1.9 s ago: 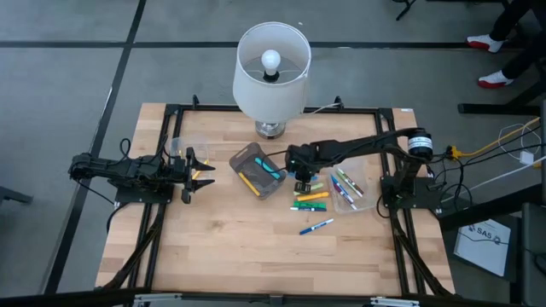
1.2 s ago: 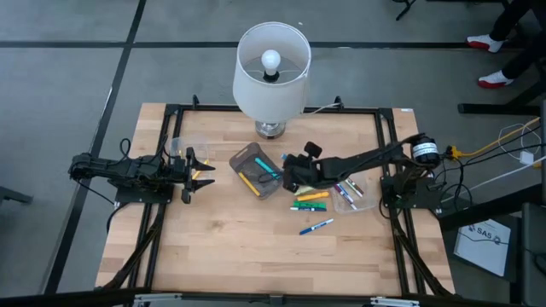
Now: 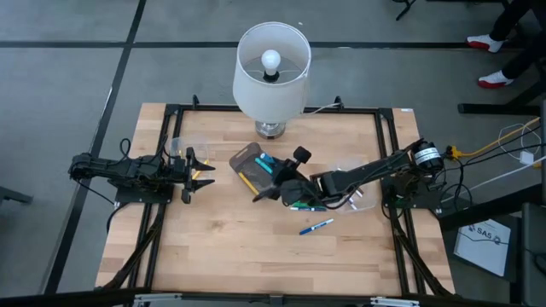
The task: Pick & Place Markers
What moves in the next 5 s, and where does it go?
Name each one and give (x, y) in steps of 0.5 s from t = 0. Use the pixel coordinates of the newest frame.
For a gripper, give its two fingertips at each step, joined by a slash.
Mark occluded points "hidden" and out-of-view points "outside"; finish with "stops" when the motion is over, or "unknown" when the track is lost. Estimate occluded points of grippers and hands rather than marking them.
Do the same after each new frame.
blue highlighter: (274, 163) (267, 163) (260, 163) (258, 164) (258, 166) (260, 170) (260, 175) stops
robot's right gripper: (271, 160)/(274, 157) (261, 164)/(263, 160) (255, 162)/(257, 159) (253, 163)/(254, 159) (253, 166)/(255, 163) (256, 170)/(258, 167) (255, 171)/(258, 167) (251, 172)/(254, 167) (249, 172)/(252, 168) (248, 185)/(249, 183) (251, 215)/(251, 215)

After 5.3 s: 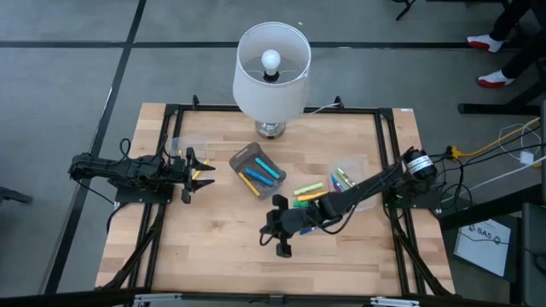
robot's right gripper: (260, 231)/(260, 230) (272, 236)/(272, 235) (292, 220)/(292, 220) (299, 212)/(299, 212) (302, 215)/(303, 209) (307, 214)/(308, 208) (306, 213)/(308, 207) (307, 211)/(308, 209) (307, 211)/(307, 210) (306, 211)/(306, 209) (303, 209)/(303, 207)

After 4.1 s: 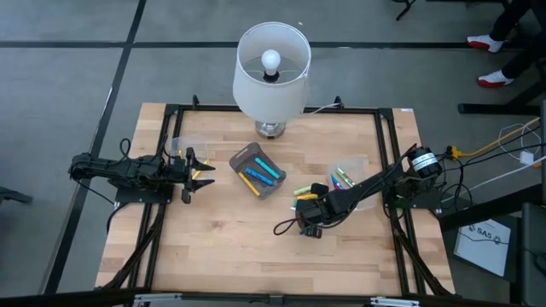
white marker with dark cap: (308, 209) (306, 208) (303, 207) (300, 204) (299, 203) (303, 202) (308, 200) (314, 194) (320, 189) (330, 186) (337, 184)
robot's right gripper: (307, 211)/(307, 210) (305, 211)/(305, 209) (302, 208)/(302, 207) (301, 208)/(300, 207) (297, 203)/(297, 201) (302, 201)/(303, 200) (308, 199)/(309, 198) (313, 193)/(314, 192) (322, 188)/(323, 187) (328, 186)/(330, 185) (337, 181)/(338, 181)

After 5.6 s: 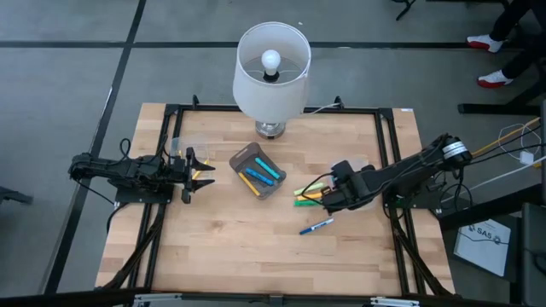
robot's right gripper: (341, 180)/(342, 180) (348, 179)/(349, 179) (349, 181)/(349, 181) (345, 180)/(345, 180) (332, 176)/(336, 175) (311, 177)/(316, 173) (293, 185)/(296, 179) (292, 200)/(294, 193) (296, 211)/(296, 204) (298, 205)/(299, 199) (301, 208)/(301, 202)

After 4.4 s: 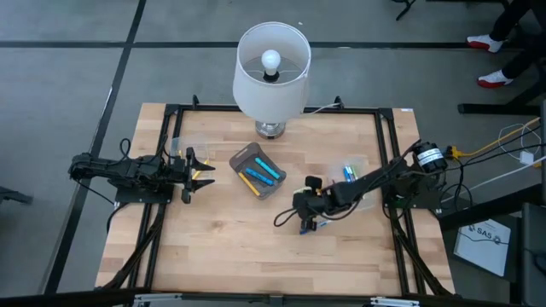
green highlighter: hidden hidden hidden hidden (277, 210) (269, 211) (259, 214) (258, 213) (258, 212) (257, 205) (257, 202)
robot's left gripper: (216, 170)/(215, 181) (216, 170)/(215, 181) (216, 170)/(215, 181) (216, 170)/(215, 181) (216, 170)/(215, 181) (216, 170)/(215, 181) (216, 170)/(215, 180) (215, 166)/(214, 177) (216, 166)/(215, 176) (230, 186)/(227, 197) (258, 197)/(256, 210)
robot's right gripper: (297, 207)/(298, 200) (300, 207)/(301, 201) (300, 207)/(300, 203) (284, 209)/(284, 205) (266, 213)/(267, 209) (264, 211)/(265, 207) (258, 217)/(258, 212) (257, 215)/(257, 211) (257, 215)/(257, 210) (256, 204)/(256, 199) (256, 202)/(257, 197)

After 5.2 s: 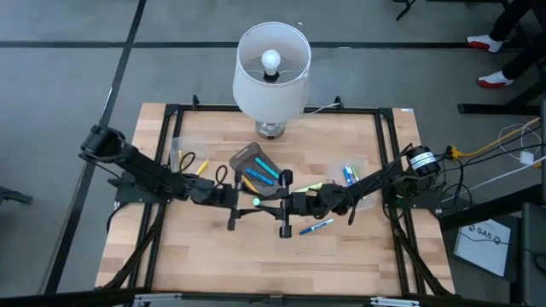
robot's left gripper: (265, 198)/(263, 210) (266, 194)/(265, 206) (266, 198)/(265, 203) (266, 198)/(265, 201) (265, 196)/(265, 199) (265, 194)/(265, 198) (264, 188)/(264, 201) (261, 189)/(260, 204) (244, 181)/(243, 196) (225, 171)/(224, 187) (215, 169)/(213, 184)

